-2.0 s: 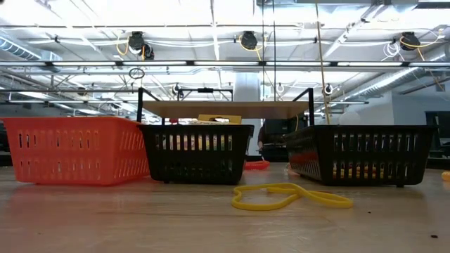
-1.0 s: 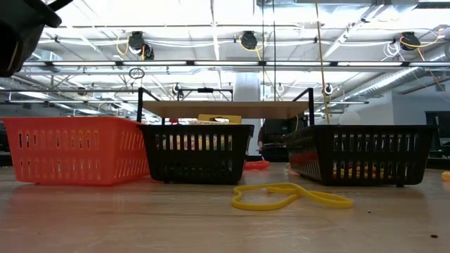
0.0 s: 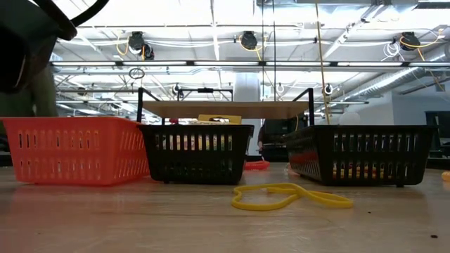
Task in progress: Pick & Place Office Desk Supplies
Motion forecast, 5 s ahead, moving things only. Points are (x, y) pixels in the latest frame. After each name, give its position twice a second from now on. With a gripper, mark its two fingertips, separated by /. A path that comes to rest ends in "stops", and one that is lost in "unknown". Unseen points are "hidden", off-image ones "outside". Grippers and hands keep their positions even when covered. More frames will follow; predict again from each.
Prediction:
red rubber band: hidden hidden hidden (263, 4) (266, 3) (274, 2) (273, 3) (280, 2) (310, 9) (345, 15) (348, 33)
robot's right gripper: outside outside outside outside outside outside outside/(259, 3) outside outside outside outside

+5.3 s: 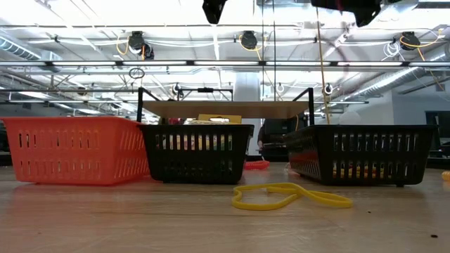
red rubber band: (345, 46) (298, 139) (280, 180) stops
black plastic basket: (360, 155) (360, 155) (360, 155) (360, 155) (360, 155) (359, 155) (349, 154) (326, 154) stops
robot's left gripper: outside outside (240, 27)/(239, 10) (212, 3)/outside (205, 6)/outside (203, 7)/outside (201, 10)/outside (197, 16)/outside (197, 16)/outside (197, 16)/outside (186, 7)/outside
robot's right gripper: outside/(313, 1) (317, 17)/(314, 29) outside/(309, 10) outside (323, 63)/(316, 70) (344, 136)/(333, 136) (324, 153)/(316, 152) (327, 165)/(319, 164) (323, 152)/(315, 150) (319, 113)/(313, 110) (266, 145)/(268, 138)

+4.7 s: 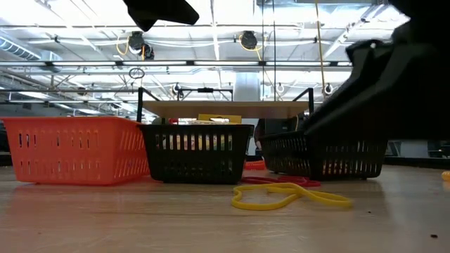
red rubber band: (280, 181) (280, 181) (280, 181) (280, 181) (280, 181) (280, 181) (298, 128) (329, 41) (321, 54) (288, 134) (281, 150)
robot's left gripper: (196, 15)/outside (175, 4)/outside (150, 2)/outside (145, 3)/outside (144, 3)/outside (144, 3)/outside (144, 3)/outside (145, 4)/outside (163, 18)/outside (166, 21)/outside (176, 24)/(165, 1)
robot's right gripper: (305, 141)/(302, 134) (263, 159)/(267, 153) (267, 191)/(272, 188) (279, 147)/(284, 146) (297, 169)/(301, 166) (289, 187)/(293, 183) (296, 191)/(296, 191) outside outside (296, 20)/(296, 20) (290, 23)/(291, 24)

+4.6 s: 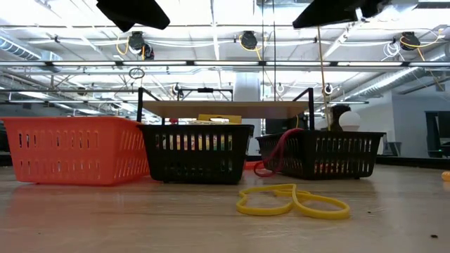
red rubber band: (177, 129) (177, 129) (177, 129) (177, 129) (177, 129) (177, 129) (177, 130) (178, 133) (179, 139) (179, 139) (190, 101)
robot's left gripper: (166, 21)/outside (186, 23)/(177, 1) (238, 33)/(238, 29) (225, 24)/(226, 21) (185, 95)/(187, 92) (182, 135)/(185, 133) (185, 156)/(189, 155) (185, 154)/(190, 155) (183, 166)/(189, 167) (186, 168)/(187, 168) (201, 115)/(201, 115)
robot's right gripper: (296, 25)/(296, 25) (289, 21)/(291, 23) (283, 18)/(287, 16) outside (284, 19)/(283, 18) (276, 44)/(277, 42) (274, 45)/(276, 43) (275, 45)/(277, 44) (275, 45)/(276, 44) (275, 46)/(276, 45) (273, 43)/(274, 42)

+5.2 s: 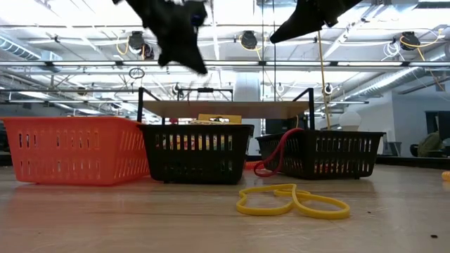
red rubber band: (195, 86) (238, 18) (243, 20) (237, 11) (235, 7) (245, 15) (266, 23) (309, 37) (323, 65) (322, 83) (319, 102)
robot's left gripper: (208, 74)/(208, 74) outside outside outside outside outside outside outside outside stops
robot's right gripper: (273, 42)/(274, 42) (273, 42)/(274, 42) (252, 10)/(253, 15) (246, 19)/(249, 22) (241, 5)/(242, 11) (240, 5)/(241, 5) (266, 22)/(266, 22) (289, 39)/(289, 39) (297, 56)/(297, 56) (302, 74)/(302, 74) (308, 72)/(308, 73)

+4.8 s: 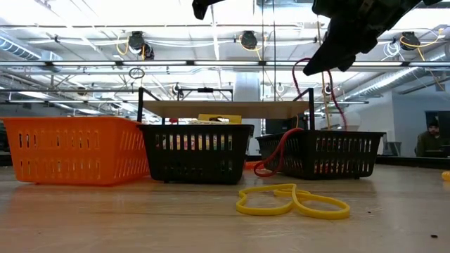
red rubber band: (320, 93) (317, 116) (315, 139) (313, 153) stops
robot's left gripper: outside outside outside outside (240, 1)/outside (239, 3)/outside (238, 6)/outside (237, 7)/outside (237, 7)/outside (234, 13)/(236, 4) (232, 16)/(233, 8)
robot's right gripper: (306, 73)/(306, 73) (309, 69)/(307, 76) (307, 39)/(298, 50) (325, 40)/(308, 50) (317, 59)/(302, 66) (310, 74)/(298, 82) (302, 89)/(288, 96) (311, 104)/(298, 109) (304, 89)/(290, 94) (293, 117)/(279, 118) (294, 134)/(284, 132)

